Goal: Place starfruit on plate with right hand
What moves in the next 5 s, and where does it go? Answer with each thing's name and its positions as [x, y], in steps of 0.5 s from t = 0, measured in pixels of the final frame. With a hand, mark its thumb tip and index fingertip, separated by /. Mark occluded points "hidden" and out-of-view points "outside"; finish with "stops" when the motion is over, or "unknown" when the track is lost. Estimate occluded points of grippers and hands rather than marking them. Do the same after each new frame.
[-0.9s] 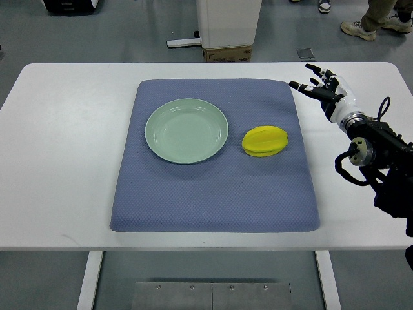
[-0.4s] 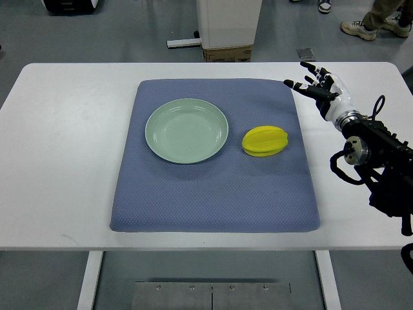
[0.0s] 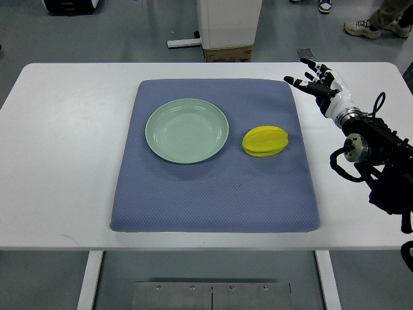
yellow starfruit: [265, 141] [265, 141] [265, 141] [265, 141] [265, 141] [265, 141] [265, 141] [267, 124] [245, 112] [209, 107] [179, 110]
five-fingered robot hand: [285, 79]/[301, 59] [284, 75]/[300, 56] [283, 69]/[300, 49] [278, 75]/[292, 52] [266, 101]/[268, 63] [258, 136]/[252, 99] [258, 153]/[248, 120] [259, 136]/[253, 108] [236, 122]/[231, 95] [201, 118]/[194, 90] [173, 123]/[162, 95]

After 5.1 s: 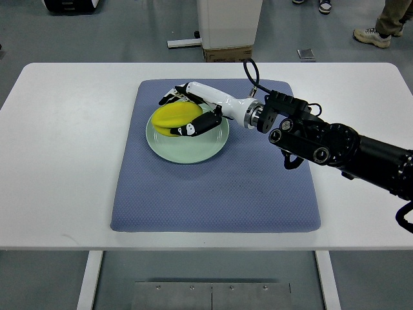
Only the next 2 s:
yellow starfruit: [177, 119] [188, 133] [195, 139] [197, 141] [199, 141]
five-fingered robot hand: [171, 131]/[159, 103] [182, 145]/[172, 120] [191, 152]/[179, 123] [186, 135]/[175, 99] [209, 93]/[211, 59]

